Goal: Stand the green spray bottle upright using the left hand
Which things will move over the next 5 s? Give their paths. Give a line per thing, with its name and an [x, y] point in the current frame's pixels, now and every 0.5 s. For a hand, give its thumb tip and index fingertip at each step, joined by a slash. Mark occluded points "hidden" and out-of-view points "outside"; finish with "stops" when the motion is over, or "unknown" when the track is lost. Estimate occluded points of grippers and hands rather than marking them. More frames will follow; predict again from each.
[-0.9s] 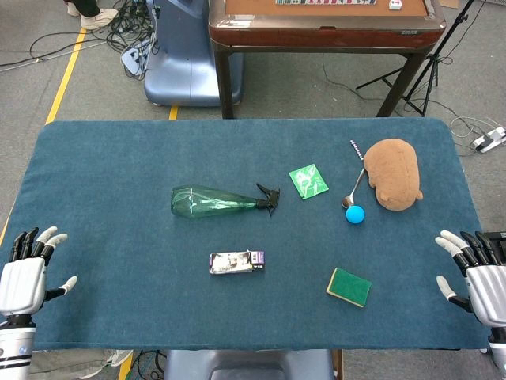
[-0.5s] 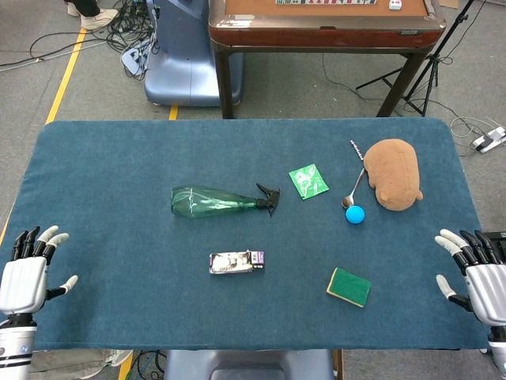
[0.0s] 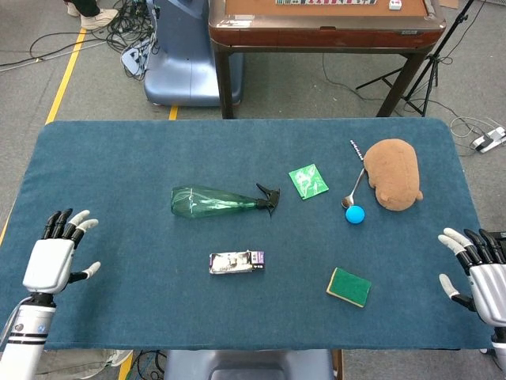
green spray bottle: [220, 202] [220, 202] [220, 202] [220, 202] [216, 202] [197, 203] [178, 209] [176, 211] [175, 210] [173, 209] [171, 206]
left robot hand: [99, 264]/[97, 222] [152, 241]/[159, 190] [178, 233]/[191, 185] [194, 225]/[210, 180] [188, 220]/[204, 180] [162, 218]/[181, 181] [148, 227]/[170, 188] [171, 230]/[189, 198] [184, 227]/[198, 199] [188, 225]/[200, 199] [185, 222]/[197, 194]
right robot hand: [441, 275]/[439, 237] [443, 275]/[440, 237] [445, 275]/[443, 237] [447, 276]/[446, 237] [451, 276]/[449, 237] [448, 276]/[446, 237] [445, 277]/[443, 238] [449, 279]/[447, 240] [454, 281]/[453, 242] stops

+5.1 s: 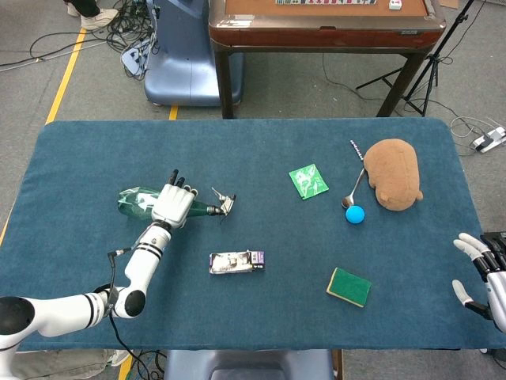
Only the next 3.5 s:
green spray bottle: [172, 205] [185, 189] [179, 189] [170, 192] [162, 194] stops
left robot hand: [184, 221]/[196, 192] [193, 200]/[192, 174] [183, 192]/[176, 169] [172, 197]/[160, 171] [158, 205]/[144, 172] [149, 214]/[135, 167] [104, 228]/[86, 184] [82, 268]/[74, 223]
right robot hand: [455, 281]/[454, 241] [451, 280]/[449, 241] [448, 280]/[447, 241] [447, 280]/[445, 241] [446, 279]/[444, 240] [445, 277]/[444, 238] [442, 275]/[440, 236] [437, 275]/[434, 237]

